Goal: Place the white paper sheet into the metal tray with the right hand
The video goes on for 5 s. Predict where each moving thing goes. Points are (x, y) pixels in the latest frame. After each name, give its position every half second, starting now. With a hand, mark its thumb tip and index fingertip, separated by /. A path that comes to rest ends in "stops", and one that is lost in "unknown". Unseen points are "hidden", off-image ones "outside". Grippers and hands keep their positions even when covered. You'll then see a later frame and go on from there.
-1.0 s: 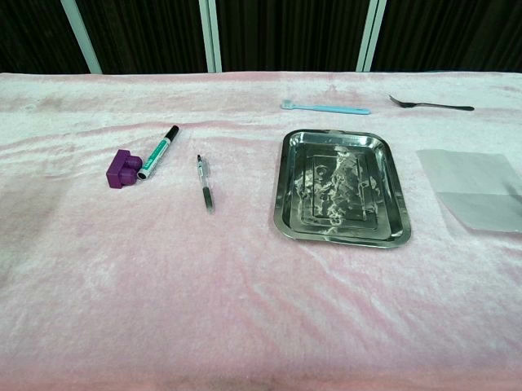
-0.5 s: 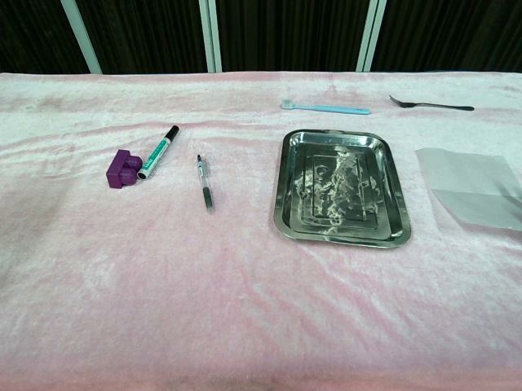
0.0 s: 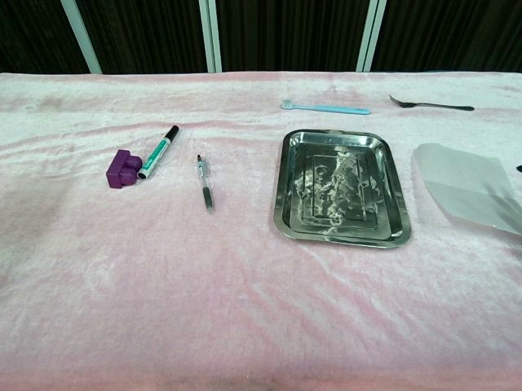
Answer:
white paper sheet: (475, 187) (449, 180) (394, 172) (376, 174) (358, 185) (345, 179) (341, 178) (341, 180) stops
right five-fingered robot hand: outside (475, 232)/(481, 226) (436, 217)/(442, 211) (415, 218)/(421, 211) (398, 227)/(403, 222) (377, 222)/(382, 216) (373, 223)/(378, 217) (372, 225)/(373, 218) (376, 222)/(367, 208) (378, 224)/(361, 195) (367, 202)/(351, 166)

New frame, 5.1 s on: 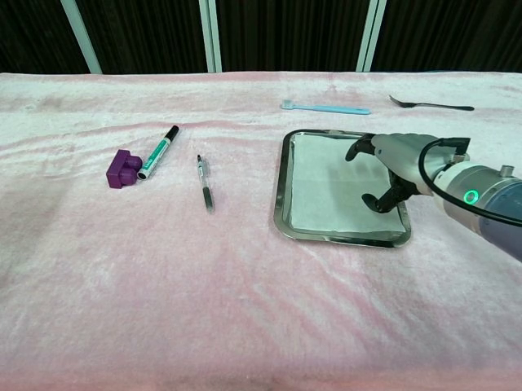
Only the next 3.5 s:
right five-fingered robot hand: (364, 196)/(348, 159) (349, 199)/(334, 156) (345, 204)/(329, 160) (345, 213)/(326, 171) (343, 214)/(323, 171) (347, 201)/(328, 157) (413, 164)/(391, 114) (500, 134)/(476, 72)

